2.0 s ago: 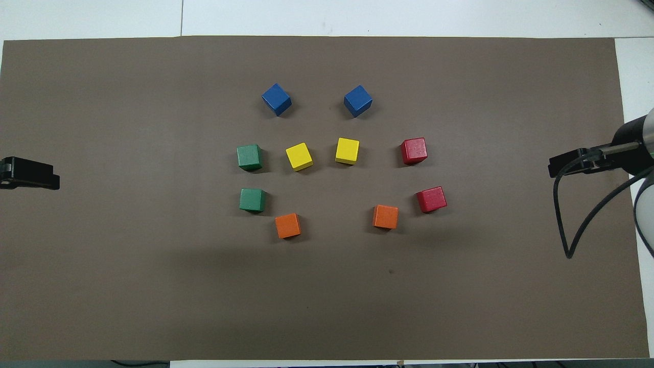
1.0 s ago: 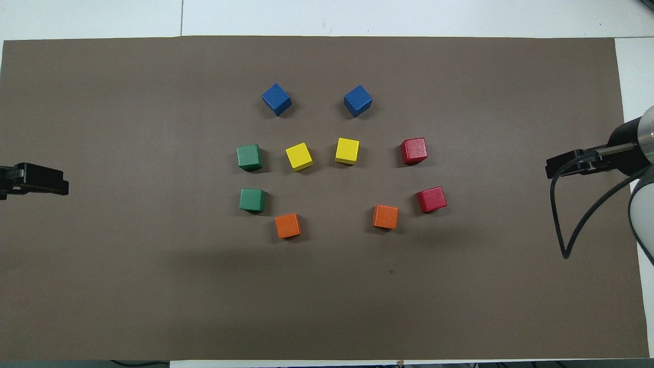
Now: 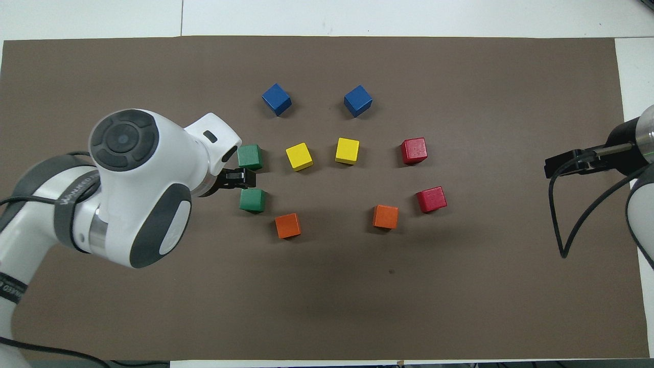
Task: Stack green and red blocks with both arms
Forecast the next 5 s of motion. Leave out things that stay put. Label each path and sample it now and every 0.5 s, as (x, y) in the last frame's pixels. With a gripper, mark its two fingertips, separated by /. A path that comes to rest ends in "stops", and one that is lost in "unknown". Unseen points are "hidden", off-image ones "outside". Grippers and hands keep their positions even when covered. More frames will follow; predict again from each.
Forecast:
green block: (252, 200) (252, 200) (252, 200) (252, 200) (253, 201) (255, 201) (234, 194) (144, 183) (86, 204) (98, 212) (102, 223)
red block: (431, 199) (431, 199) (431, 199) (431, 199) (431, 199) (431, 199) (431, 199) (431, 199) (431, 200) (448, 187) (521, 158)
robot's left gripper: (243, 182)/(200, 183) (255, 190)/(216, 191) (264, 191)/(227, 193) (274, 196)/(238, 196) (272, 197)/(242, 197) (267, 197)/(247, 197) (253, 188)/(232, 189) (153, 176)/(127, 179) (99, 200)/(76, 200) (109, 209)/(87, 208) (113, 219)/(92, 220)
robot's right gripper: (605, 165)/(551, 172) (602, 170)/(548, 176) (567, 170)/(516, 175) (508, 177)/(463, 181) (482, 181)/(441, 187) (465, 181)/(427, 188) (457, 186)/(421, 193) (453, 194)/(417, 201) (447, 204)/(418, 210) (462, 192)/(441, 195) (534, 166)/(512, 168)

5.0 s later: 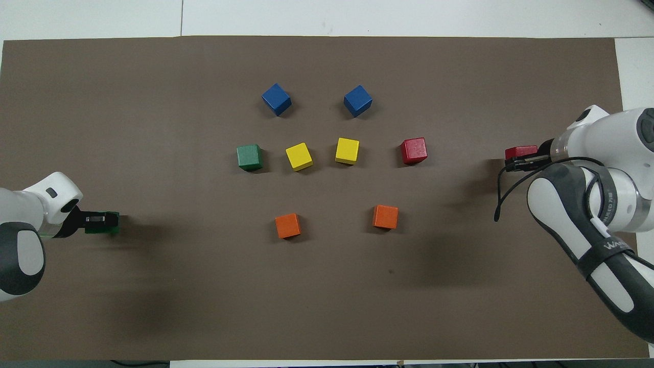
green block: (249, 157) (249, 157) (249, 157) (249, 157) (249, 157) (249, 157) (249, 157) (250, 158) (249, 158) (247, 158) (165, 156)
red block: (521, 157) (510, 161) (504, 164) (504, 165) (504, 165) hidden hidden hidden (504, 165) hidden (504, 165)
red block: (414, 150) (414, 150) (414, 150) (414, 150) (414, 150) (414, 150) (414, 150) (414, 150) (430, 148) (481, 133) (541, 136)
robot's left gripper: (112, 219)/(92, 220) (118, 221)/(97, 223) (119, 219)/(92, 221) (105, 186)/(64, 185) (181, 142)/(139, 143) (236, 136)/(197, 139) (255, 139)/(219, 143) (269, 152)/(234, 156) (264, 157)/(235, 160) (257, 160)/(237, 162) (185, 152)/(161, 155)
robot's right gripper: (534, 166)/(512, 168) (523, 168)/(502, 170) (516, 172)/(496, 174) (527, 169)/(492, 173) (540, 141)/(496, 146) (462, 130)/(421, 133) (444, 132)/(406, 134) (437, 143)/(401, 146) (429, 155)/(408, 157) (488, 136)/(463, 139) (567, 139)/(543, 143)

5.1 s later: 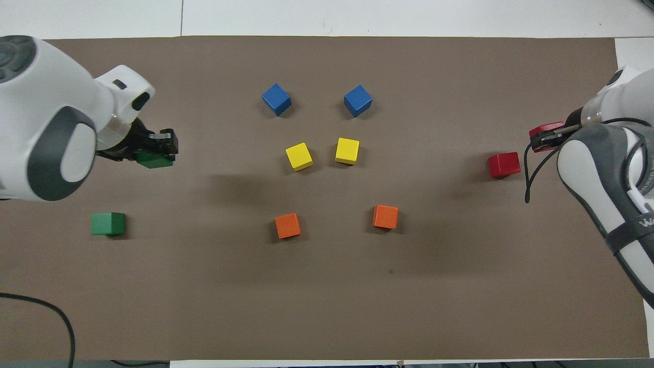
green block: (155, 155) (81, 192) (78, 208) (89, 216) stops
red block: (548, 137) (522, 147) (517, 153) (515, 157) stops
robot's left gripper: (172, 154)/(148, 158) (97, 194)/(72, 195) (97, 212)/(74, 214) (107, 217)/(85, 219) (107, 219)/(85, 221) (103, 221)/(81, 221) (103, 221)/(79, 221) (107, 221)/(69, 221) (83, 211)/(42, 210) (37, 203)/outside (30, 196)/outside
robot's right gripper: (562, 141)/(538, 145) (535, 151)/(513, 157) (530, 157)/(508, 162) (527, 160)/(506, 166) (529, 164)/(508, 169) (527, 164)/(506, 168) (527, 164)/(506, 168) (527, 164)/(506, 168) (526, 164)/(505, 168) (526, 164)/(504, 168) (532, 162)/(500, 168)

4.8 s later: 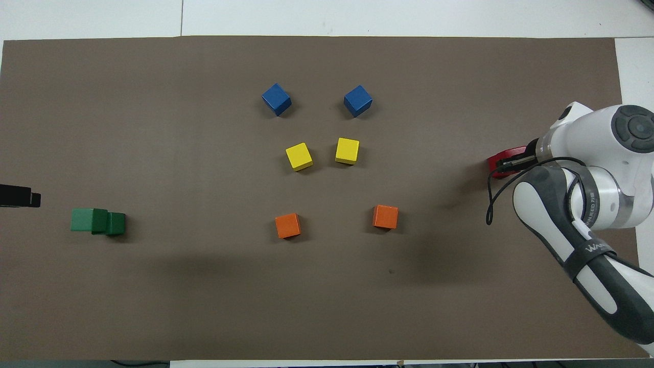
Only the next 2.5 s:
robot's left gripper: (33, 200)/outside (42, 188)/outside (55, 180)/outside (53, 176)/outside stops
robot's right gripper: (526, 164)/(504, 168) (537, 158)/(499, 166) (571, 132)/(525, 142) (621, 151)/(565, 161) (626, 151)/(570, 159) (629, 146)/(573, 154)

